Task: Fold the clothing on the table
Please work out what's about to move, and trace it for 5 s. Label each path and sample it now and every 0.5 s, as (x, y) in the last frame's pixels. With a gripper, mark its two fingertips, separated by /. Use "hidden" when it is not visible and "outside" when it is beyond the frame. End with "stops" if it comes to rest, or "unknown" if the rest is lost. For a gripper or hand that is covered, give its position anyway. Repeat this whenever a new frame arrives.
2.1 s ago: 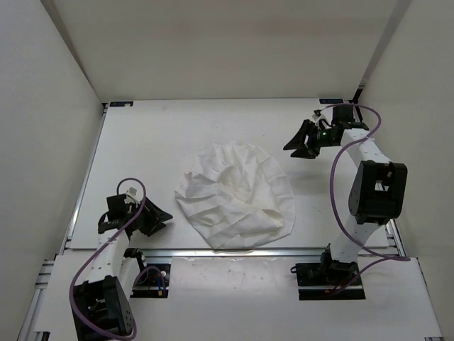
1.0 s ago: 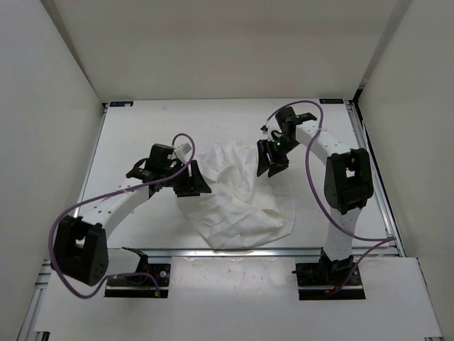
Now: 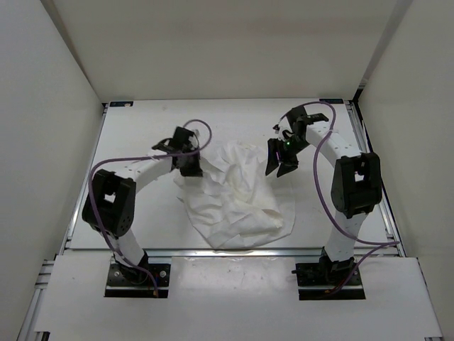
white pleated skirt: (236, 195) (236, 195) (236, 195) (231, 183) (217, 158) (213, 151) (213, 150) (213, 150) (213, 149) (214, 169) (211, 177)
robot's left gripper: (201, 175)/(201, 175) (204, 147)/(219, 147) (222, 190)/(230, 191) (207, 140)/(210, 140) (198, 179)/(207, 178) (226, 159)/(237, 160) (226, 178)/(237, 183) (216, 173)/(227, 178) (215, 170)/(215, 170) (182, 161)/(182, 161) (177, 204)/(177, 204)
robot's right gripper: (266, 174)/(277, 176) (263, 175)/(274, 176) (268, 179)/(279, 180) (268, 179)/(278, 180) (237, 173)/(247, 172) (237, 168)/(247, 168) (279, 161)/(290, 165) (278, 166)/(288, 170) (278, 165)/(287, 169) (255, 168)/(264, 171) (216, 175)/(225, 174)

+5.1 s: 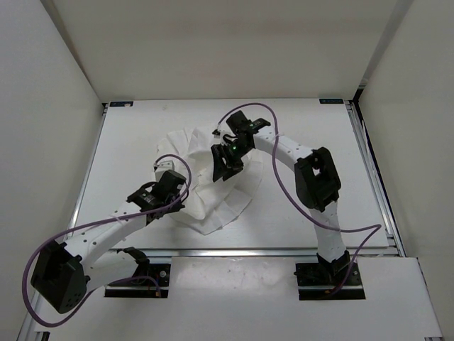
white pleated skirt: (210, 178) (209, 181) (207, 187) (209, 192) (231, 177) (233, 183) (233, 173) (232, 161) (231, 149) (235, 171) (234, 185)
robot's left gripper: (177, 203)/(177, 203) (191, 210)/(191, 210) (197, 212)/(197, 212) (189, 210)/(189, 210) (192, 198)/(192, 198) (192, 204)/(192, 204) (195, 205)/(195, 205) (196, 205)/(196, 205) (198, 167)/(198, 167) (195, 210)/(196, 210) (199, 202)/(199, 202)
robot's right gripper: (214, 180)/(223, 179) (213, 173)/(222, 175) (214, 185)/(225, 186) (220, 190)/(220, 190) (268, 173)/(268, 173) (266, 182)/(275, 185) (250, 208)/(258, 211) (256, 223)/(256, 223) (263, 152)/(263, 152) (288, 203)/(293, 205) (264, 186)/(266, 186)

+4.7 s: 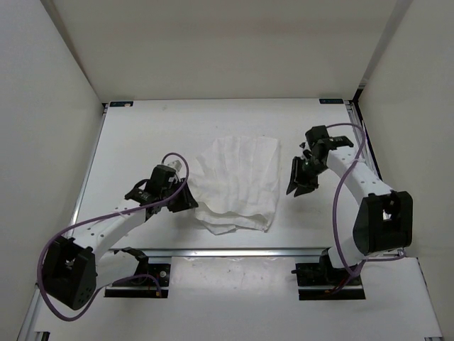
white pleated skirt: (236, 184) (233, 185) (232, 187) (233, 188) (235, 189) (236, 185) (226, 186) (220, 190) (217, 191) (214, 191) (221, 184)
robot's left gripper: (193, 206)/(197, 205) (196, 200)/(196, 200) (184, 196)/(195, 192) (187, 205)/(197, 203) (197, 209)/(207, 208) (207, 199)/(207, 199) (185, 193)/(185, 193) (174, 210)/(174, 210) stops
robot's right gripper: (287, 193)/(294, 195) (247, 195)/(249, 195) (243, 205)/(245, 205) (236, 179)/(238, 179) (239, 186)/(240, 186) (247, 185)/(249, 185) (254, 188)/(259, 190) (257, 223)/(262, 225) (248, 226)/(253, 228) (240, 231)/(246, 232) (243, 236)/(243, 236)

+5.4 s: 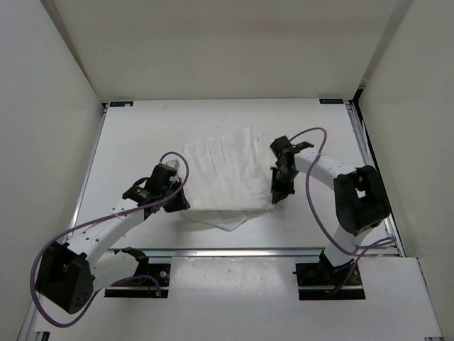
white pleated skirt: (227, 178) (234, 183) (232, 190) (232, 190) (231, 190) (231, 190) (233, 193) (235, 198) (236, 186) (236, 135) (240, 120)
robot's left gripper: (188, 205)/(188, 205) (197, 221)/(197, 221) (194, 227)/(194, 227) (195, 228)/(195, 228) (194, 228)/(194, 228) (193, 228)/(193, 228) (190, 182)/(190, 182) (179, 170)/(179, 170) (176, 163)/(176, 163) (184, 88)/(184, 88) (193, 187)/(193, 187)
robot's right gripper: (275, 203)/(275, 203) (286, 218)/(286, 219) (289, 222)/(294, 223) (274, 221)/(281, 226) (274, 217)/(281, 222) (267, 222)/(270, 225) (282, 170)/(282, 170) (272, 165)/(272, 165) (274, 150)/(274, 150) (281, 79)/(281, 79) (282, 188)/(282, 188)

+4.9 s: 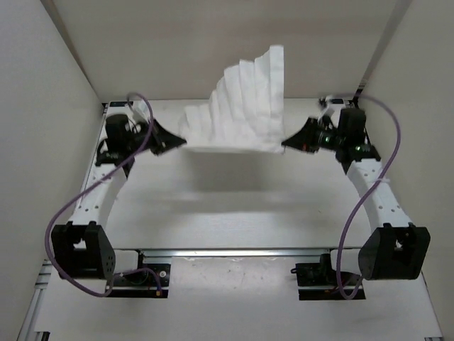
white pleated skirt: (241, 115) (235, 137) (229, 160) (224, 177) (228, 170) (239, 169) (248, 169) stops
robot's left gripper: (185, 140)/(185, 140) (190, 202)/(190, 202) (184, 195)/(184, 195) (177, 186)/(177, 186) (180, 167)/(180, 167) (182, 158)/(189, 149) (182, 148)/(192, 134) (194, 156)/(204, 150) (201, 159)/(201, 159) (202, 174)/(202, 174) (204, 175)/(204, 175)
robot's right gripper: (284, 141)/(284, 141) (284, 207)/(284, 207) (281, 193)/(281, 193) (267, 168)/(267, 168) (265, 156)/(265, 156) (277, 165)/(277, 165) (280, 161)/(288, 171) (283, 137)/(298, 148) (291, 174)/(308, 187) (286, 173)/(301, 186) (289, 173)/(304, 187)

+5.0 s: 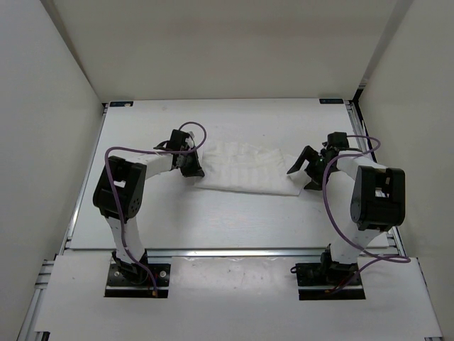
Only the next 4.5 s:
white pleated skirt: (250, 169) (252, 172) (255, 176) (255, 179) (242, 180) (234, 180) (231, 180) (231, 180) (228, 177) (226, 177)
robot's left gripper: (204, 175)/(204, 175) (204, 177)/(204, 177) (211, 184)/(211, 184) (224, 194)/(224, 194) (221, 192)/(221, 192) (217, 190)/(217, 190) (176, 158)/(176, 158) (211, 185)/(211, 185) (205, 196)/(205, 196) (182, 188)/(187, 186)
robot's right gripper: (289, 173)/(304, 187) (275, 165)/(284, 176) (285, 182)/(285, 182) (287, 169)/(287, 169) (240, 175)/(240, 175) (219, 174)/(226, 179) (249, 153)/(250, 155) (250, 159)/(251, 161) (261, 156)/(263, 159) (292, 165)/(295, 169)

